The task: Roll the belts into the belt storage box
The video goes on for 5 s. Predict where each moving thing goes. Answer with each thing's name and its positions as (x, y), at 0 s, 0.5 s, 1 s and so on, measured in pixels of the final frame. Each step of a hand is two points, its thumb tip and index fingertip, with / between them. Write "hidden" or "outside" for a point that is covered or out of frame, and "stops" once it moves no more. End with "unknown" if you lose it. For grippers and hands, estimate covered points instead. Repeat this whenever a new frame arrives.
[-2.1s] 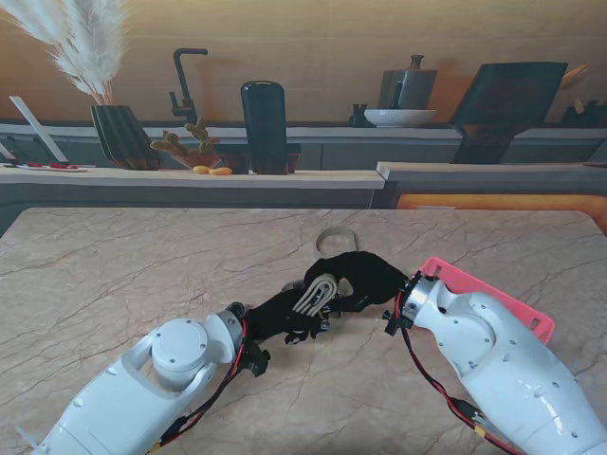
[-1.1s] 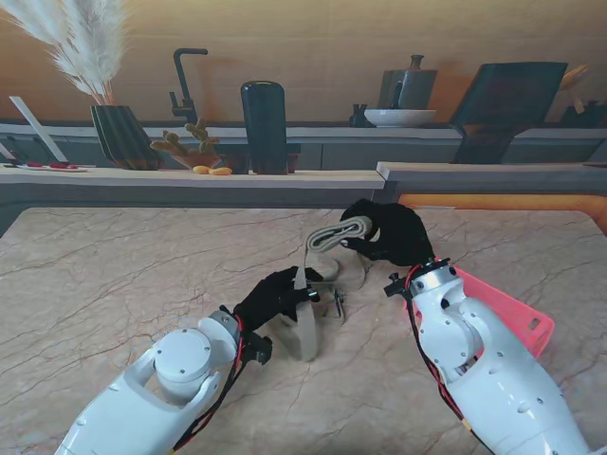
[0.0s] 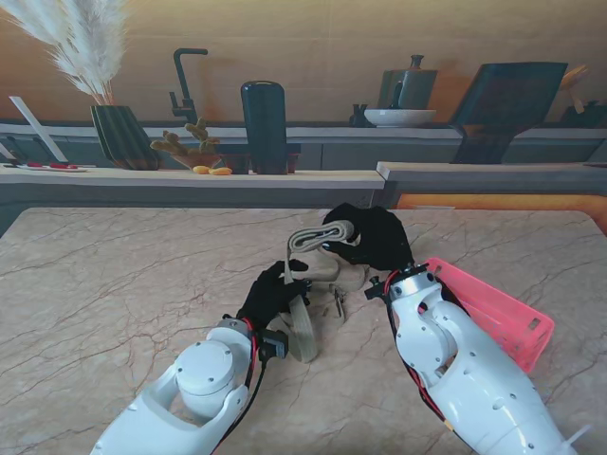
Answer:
beige woven belt: (310, 269) (300, 266) (285, 270) (277, 278) (285, 290) (304, 305) (304, 321) (305, 320) (311, 304) (324, 272) (331, 255)
left hand: (307, 285)/(307, 266) (308, 275)/(310, 275) (300, 265)/(308, 281) (292, 265)/(296, 272) (301, 277)/(300, 266) (324, 301)/(332, 287) (326, 328)/(329, 304) (325, 326)/(325, 302) (322, 309)/(315, 287) (316, 290)/(311, 273) (315, 288)/(322, 277)
right hand: (324, 246)/(324, 225) (310, 257)/(307, 233) (295, 274)/(287, 246) (287, 289)/(276, 256) (300, 299)/(287, 258) (337, 297)/(317, 261) (336, 306)/(311, 271) (325, 311)/(299, 285) (324, 298)/(309, 273) (336, 269)/(331, 243) (342, 249)/(340, 224)

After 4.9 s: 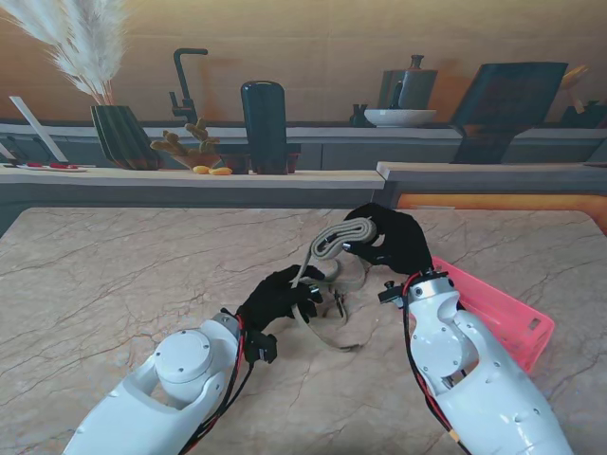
beige woven belt: (334, 254) (315, 260) (296, 267) (281, 273) (281, 279) (295, 287) (304, 298) (306, 313) (310, 306) (315, 292) (321, 278)
left hand: (316, 289)/(323, 277) (308, 281)/(316, 279) (300, 273)/(307, 281) (292, 269)/(300, 282) (289, 272)/(291, 275) (305, 278)/(301, 269) (319, 291)/(315, 277) (324, 311)/(320, 291) (323, 306)/(316, 288) (319, 296)/(310, 280) (316, 285)/(304, 272)
right hand: (345, 246)/(344, 222) (325, 259)/(321, 234) (305, 273)/(296, 246) (288, 283)/(277, 255) (286, 296)/(277, 260) (311, 301)/(300, 263) (327, 302)/(308, 268) (326, 311)/(298, 273) (328, 303)/(304, 267) (332, 291)/(315, 259) (336, 278)/(325, 250)

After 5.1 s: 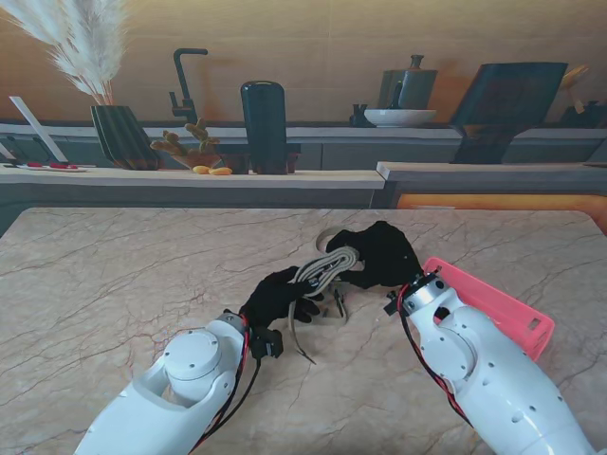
beige woven belt: (322, 275) (312, 262) (299, 262) (292, 268) (292, 271) (295, 270) (297, 266) (301, 264) (299, 267) (295, 268) (293, 269)
left hand: (315, 282)/(303, 270) (306, 269)/(305, 268) (296, 266)/(299, 268) (290, 264)/(288, 258) (288, 256)/(284, 242) (292, 248)/(288, 235) (300, 249)/(291, 232) (305, 251)/(297, 232) (304, 253)/(300, 236) (298, 250)/(296, 234) (296, 250)/(293, 235)
right hand: (337, 276)/(327, 248) (323, 263)/(320, 235) (306, 267)/(305, 239) (297, 278)/(297, 250) (292, 288)/(298, 257) (295, 290)/(302, 258) (295, 284)/(305, 254) (295, 280)/(309, 252) (295, 285)/(306, 255) (290, 290)/(298, 256) (286, 296)/(296, 256)

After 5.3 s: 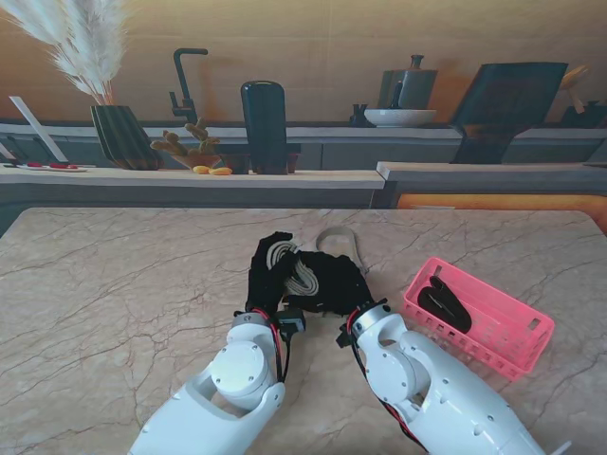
beige woven belt: (292, 269) (289, 266) (291, 263) (312, 257) (363, 250) (422, 258) (485, 287) (499, 300) (495, 308) (493, 315) (493, 322)
left hand: (294, 250)/(291, 235) (292, 251)/(288, 236) (292, 250)/(288, 235) (292, 247)/(288, 233) (288, 244)/(284, 229) (280, 242)/(275, 227) (266, 244)/(261, 228) stops
right hand: (284, 300)/(295, 256) (284, 288)/(295, 252) (286, 282)/(300, 247) (305, 277)/(321, 241) (353, 270)/(368, 232) (412, 279)/(429, 241) (477, 307)/(497, 271) (492, 319)/(511, 285) (489, 327)/(504, 293) (488, 334)/(500, 301) (488, 341)/(499, 309)

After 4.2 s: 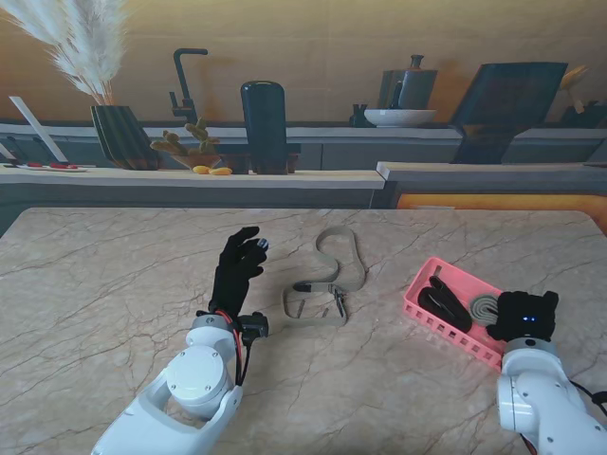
beige woven belt: (493, 311) (493, 318) (492, 321) (490, 319) (491, 318) (493, 322) (494, 324) hidden hidden (497, 326) (497, 327)
right hand: (487, 330)/(501, 297) (488, 337)/(500, 305) (487, 340)/(498, 308) (482, 338)/(496, 306) (488, 336)/(493, 304) (489, 340)/(491, 306) (482, 336)/(486, 300) (460, 328)/(461, 289) (403, 323)/(403, 286) (351, 325)/(351, 291) (340, 334)/(344, 299)

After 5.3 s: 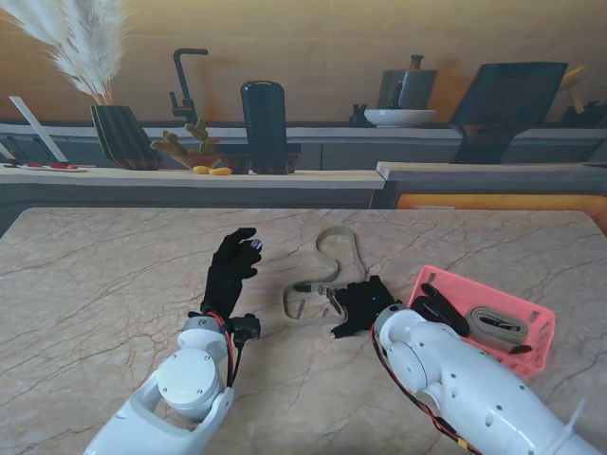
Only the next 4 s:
beige woven belt: (327, 280) (323, 280) (319, 279) (318, 283) (318, 288) (316, 278) (317, 269) (319, 265) (320, 262)
left hand: (257, 244)/(255, 229) (256, 244)/(254, 229) (255, 244)/(253, 229) (258, 246)/(257, 232) (261, 248)/(260, 234) (267, 256)/(262, 234) (273, 265)/(260, 228) (278, 276)/(266, 229) (283, 287)/(279, 238)
right hand: (333, 334)/(336, 297) (323, 325)/(322, 293) (319, 316)/(313, 293) (318, 322)/(316, 301) (318, 329)/(319, 310) (313, 307)/(318, 291) (315, 287)/(321, 274) (321, 277)/(326, 265) (329, 269)/(333, 257)

